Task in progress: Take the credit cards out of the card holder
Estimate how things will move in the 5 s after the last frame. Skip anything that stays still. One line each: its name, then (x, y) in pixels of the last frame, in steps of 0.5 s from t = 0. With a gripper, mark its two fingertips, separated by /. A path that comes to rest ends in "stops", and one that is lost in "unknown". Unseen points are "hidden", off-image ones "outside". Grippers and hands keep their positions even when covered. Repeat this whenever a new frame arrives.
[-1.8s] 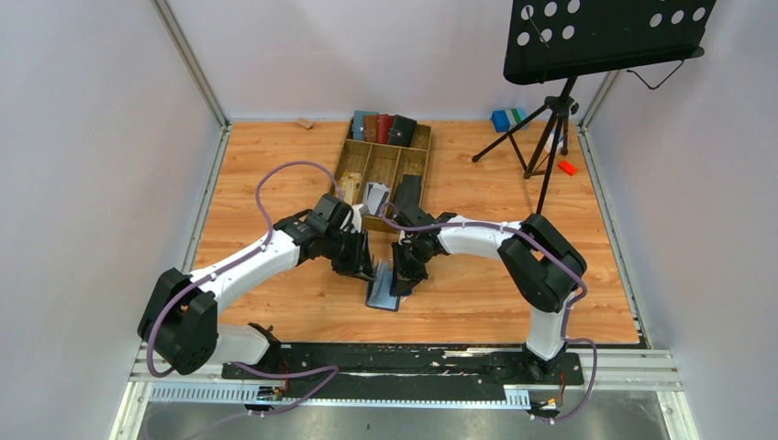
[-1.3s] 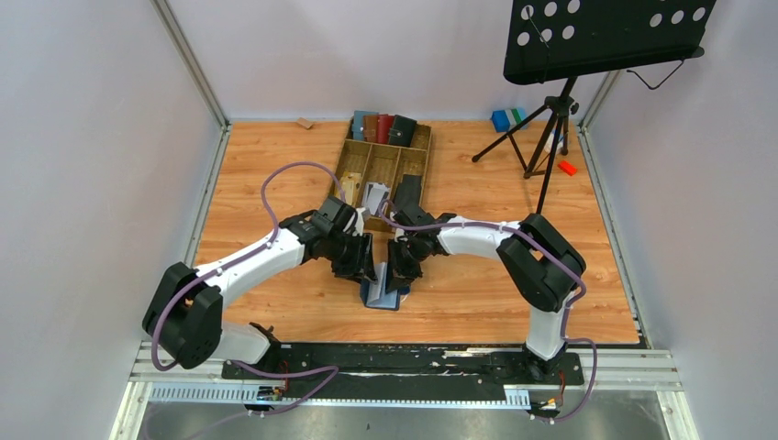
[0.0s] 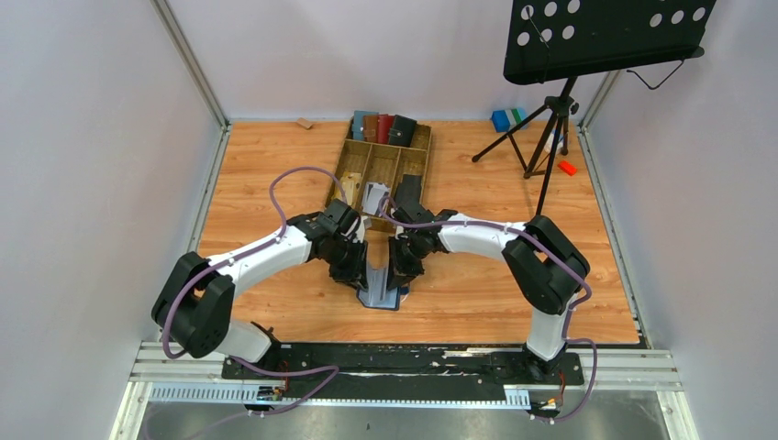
blue card holder: (381, 288) (391, 276) (402, 264) (410, 250) stops
robot's left gripper: (363, 290)/(369, 290) (367, 292)/(367, 292) (382, 275)/(382, 275) (395, 255)/(395, 255) (395, 254)/(395, 254) (394, 257)/(394, 257) (393, 258)/(393, 258) (379, 271)/(388, 262) (373, 257)/(380, 254) (398, 253)/(401, 248) (410, 255)/(412, 250)
robot's right gripper: (387, 288)/(387, 288) (396, 270)/(422, 271) (421, 269)/(447, 273) (431, 263)/(446, 273) (433, 253)/(439, 259) (438, 244)/(441, 248) (438, 240)/(439, 241) (441, 241)/(441, 241) (440, 246)/(440, 247) (438, 240)/(438, 241) (435, 239)/(435, 240)

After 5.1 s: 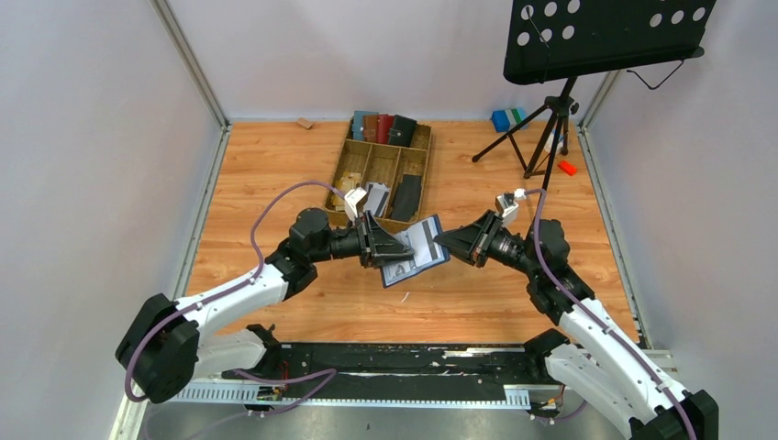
blue card holder: (412, 250) (414, 246) (420, 246) (422, 248) (423, 248) (422, 250) (424, 251) (428, 249) (438, 251) (451, 259) (465, 257)
white card with dark stripe: (425, 244) (427, 240) (426, 241) (427, 243) (431, 243) (430, 243) (430, 245) (427, 243) (414, 241) (394, 225) (383, 202)
white card with gold print: (397, 256) (397, 252) (402, 253) (405, 254) (405, 253) (404, 255) (406, 257) (410, 255) (420, 258) (436, 264) (452, 263)
robot's left gripper: (412, 254)/(413, 249) (417, 248)/(417, 248) (416, 248)/(416, 248) (417, 249)/(417, 249) (421, 248)/(421, 248) (419, 250)/(419, 250) (420, 253)/(420, 247) (422, 247)/(422, 247) (406, 248)/(406, 248) (389, 232)/(389, 232) (382, 201)/(382, 201)
robot's right gripper: (435, 239)/(435, 240) (437, 236)/(437, 237) (447, 236)/(447, 237) (444, 237)/(444, 241) (442, 240)/(443, 242) (442, 242)/(442, 243) (441, 243)/(442, 243) (444, 241)/(444, 242) (453, 242)/(453, 243) (464, 251)/(465, 252) (474, 250)/(475, 250)

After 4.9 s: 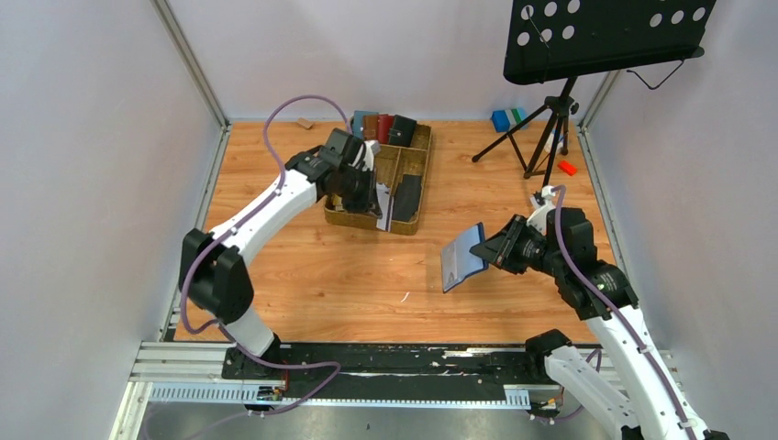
blue card holder: (463, 258) (469, 255) (470, 255) (472, 256) (446, 255) (428, 246) (420, 234) (416, 223) (409, 224) (403, 231) (394, 251)
white card with dark stripe: (384, 209) (379, 180) (376, 192) (377, 200) stops
white card with gold print: (450, 264) (458, 261) (459, 261) (461, 262) (433, 262) (411, 253) (401, 240) (395, 226) (389, 228) (384, 233) (381, 250)
robot's left gripper: (382, 215)/(382, 215) (378, 182)/(378, 182) (376, 193)/(376, 193) (368, 192)/(377, 192) (363, 199)/(377, 199) (354, 262)/(374, 254) (378, 242)/(381, 229) (387, 223)/(385, 218) (389, 231)/(377, 217) (382, 235)/(382, 234) (376, 255)/(376, 255)
robot's right gripper: (473, 250)/(474, 250) (476, 248)/(477, 248) (477, 248)/(478, 248) (478, 249)/(479, 249) (460, 242)/(461, 242) (440, 234)/(440, 234) (435, 224)/(435, 225) (432, 218)/(432, 218) (429, 217)/(429, 218) (429, 221)/(429, 222) (436, 198)/(447, 203)

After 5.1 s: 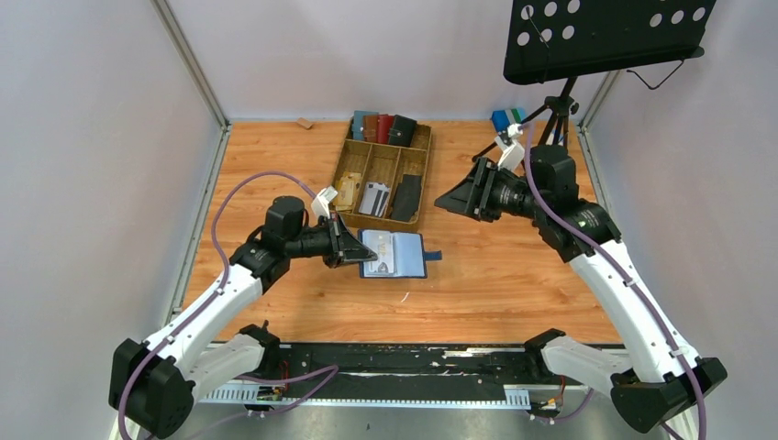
blue card holder: (393, 254) (401, 244) (406, 240) (405, 241) (404, 242) (404, 243) (404, 242) (401, 238) (401, 236) (387, 238) (358, 262)
white card with gold print: (381, 253) (388, 243) (393, 237) (394, 237) (395, 238) (398, 239) (405, 239) (407, 236) (410, 235) (414, 229) (397, 205)
robot's left gripper: (376, 256)/(376, 256) (382, 246)/(382, 246) (386, 241)/(386, 241) (385, 239)/(385, 238) (385, 239)/(385, 236) (385, 239)/(385, 239) (384, 237)/(384, 237) (384, 233)/(384, 233) (382, 232)/(382, 232) (371, 230)/(371, 230) (348, 264)/(348, 264)
robot's right gripper: (437, 203)/(446, 206) (415, 233)/(418, 235) (402, 240)/(404, 241) (401, 241)/(401, 241) (406, 241)/(406, 241) (410, 246)/(410, 246) (417, 247)/(417, 247) (414, 240)/(415, 243) (416, 237)/(416, 237) (422, 234)/(422, 234) (408, 204)/(408, 204)

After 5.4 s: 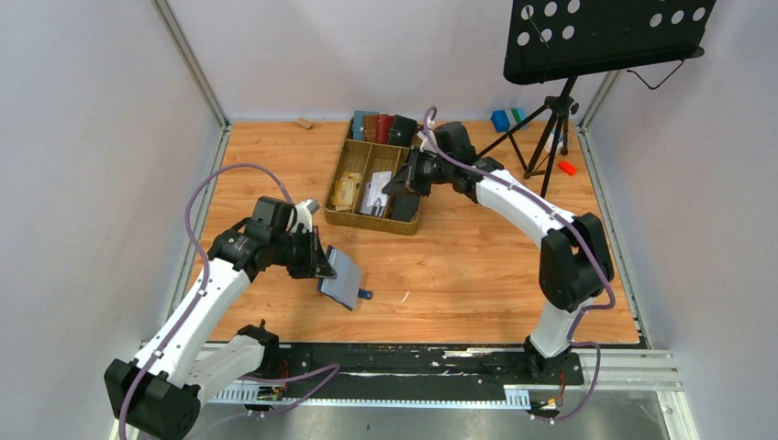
blue card holder: (342, 278) (337, 278) (333, 277) (334, 278) (351, 289) (372, 291) (385, 286) (393, 289) (401, 289) (406, 289) (411, 288)
robot's left gripper: (335, 274)/(335, 274) (330, 276)/(330, 276) (325, 274)/(325, 274) (323, 274)/(323, 274) (334, 288)/(334, 288) (365, 287)/(365, 287) (372, 284)/(372, 284) (372, 291)/(382, 288) (383, 284)/(390, 282) (387, 287)/(391, 285) (397, 281)/(399, 281)
robot's right gripper: (386, 189)/(386, 189) (380, 188)/(380, 188) (376, 189)/(376, 189) (377, 190)/(383, 193) (394, 201)/(415, 209) (409, 220)/(435, 227) (426, 270)/(448, 269) (411, 286)/(420, 285) (408, 294)/(416, 295) (409, 300)/(416, 300) (408, 303)/(413, 303)

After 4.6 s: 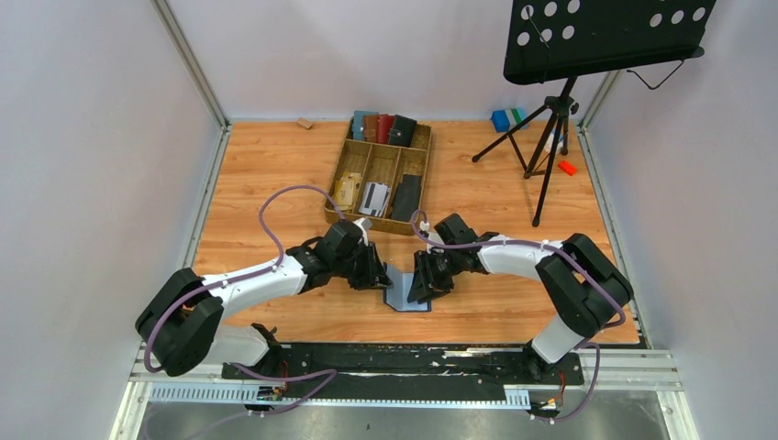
blue card holder: (406, 289) (412, 288) (414, 289) (415, 290) (415, 292) (415, 292) (412, 293) (412, 293) (412, 292) (413, 282) (415, 271)
robot's left gripper: (388, 286)/(393, 284) (399, 281)/(400, 281) (397, 283)/(397, 283) (396, 284)/(396, 284) (394, 286)/(399, 284) (401, 290)/(404, 288) (398, 292)/(405, 289) (399, 290)/(405, 288) (401, 291)/(401, 291) (405, 280)/(405, 280) (407, 268)/(407, 268)
robot's right gripper: (409, 300)/(416, 301) (407, 303)/(413, 303) (416, 299)/(424, 300) (423, 281)/(430, 281) (422, 296)/(426, 296) (420, 297)/(422, 297) (431, 289)/(434, 289) (423, 294)/(425, 294) (428, 300)/(429, 300) (425, 274)/(426, 274) (419, 265)/(421, 265)

